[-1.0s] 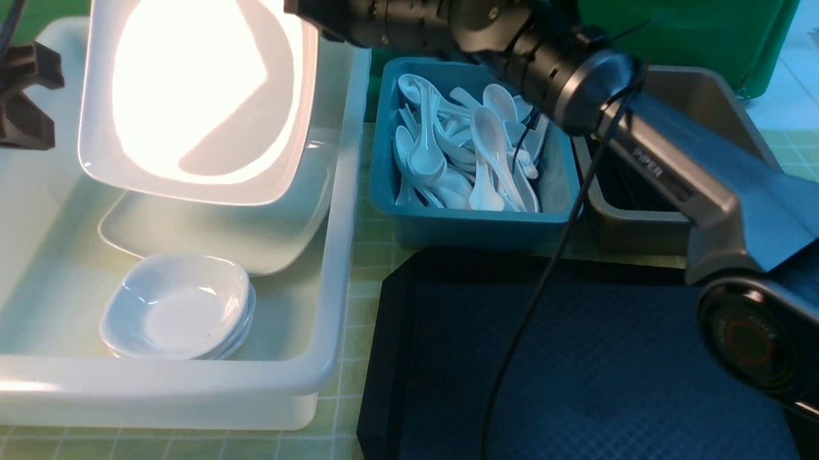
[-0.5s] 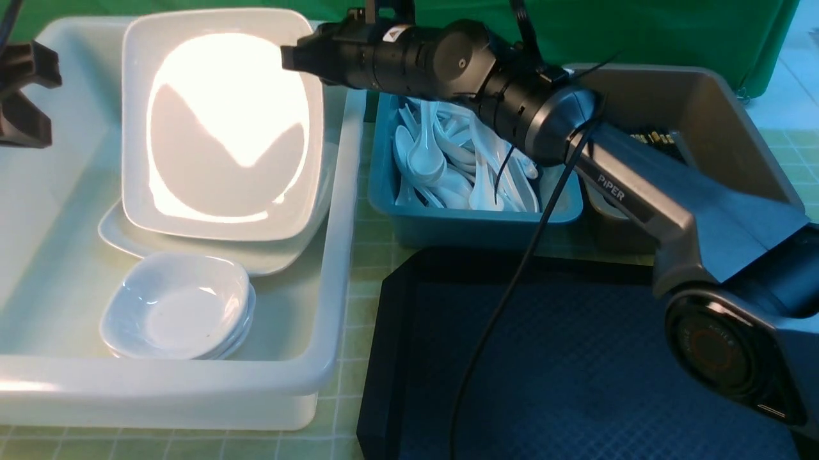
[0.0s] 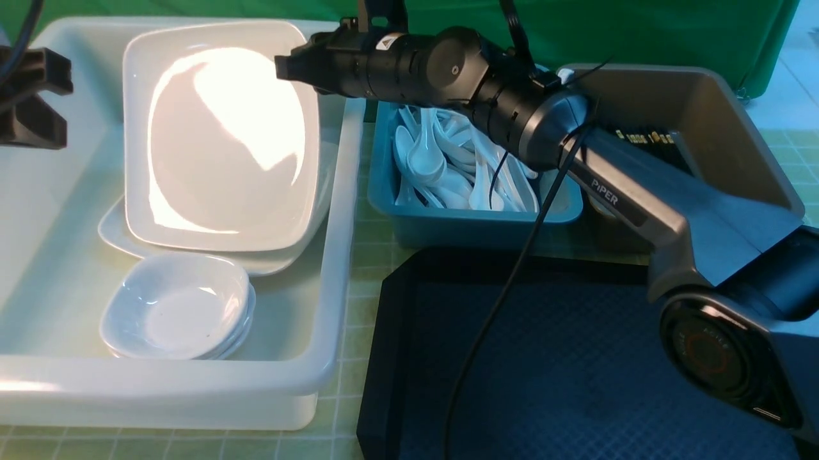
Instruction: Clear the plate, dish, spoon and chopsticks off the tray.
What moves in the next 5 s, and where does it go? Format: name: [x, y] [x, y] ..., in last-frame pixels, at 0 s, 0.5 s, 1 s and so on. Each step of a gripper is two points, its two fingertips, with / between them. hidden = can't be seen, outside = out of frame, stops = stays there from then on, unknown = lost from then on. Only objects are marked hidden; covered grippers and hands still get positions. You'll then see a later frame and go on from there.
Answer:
white square plate: [223, 135] [222, 148] [220, 161] [198, 188] [206, 194] stops
robot's left gripper: [61, 129]/[63, 128] [71, 132]/[73, 131] [71, 132]/[73, 132] [70, 128]/[71, 128] [75, 131]/[77, 130] [231, 152]/[232, 152] [224, 186]/[226, 187] [102, 332]/[104, 333] [93, 325]/[96, 327] [38, 340]/[41, 341] [25, 418]/[28, 418]
robot's right gripper: [299, 58]/[302, 58] [290, 59]/[310, 61] [296, 73]/[316, 76] [315, 97]/[335, 99] [488, 27]/[489, 27] outside outside outside outside stops

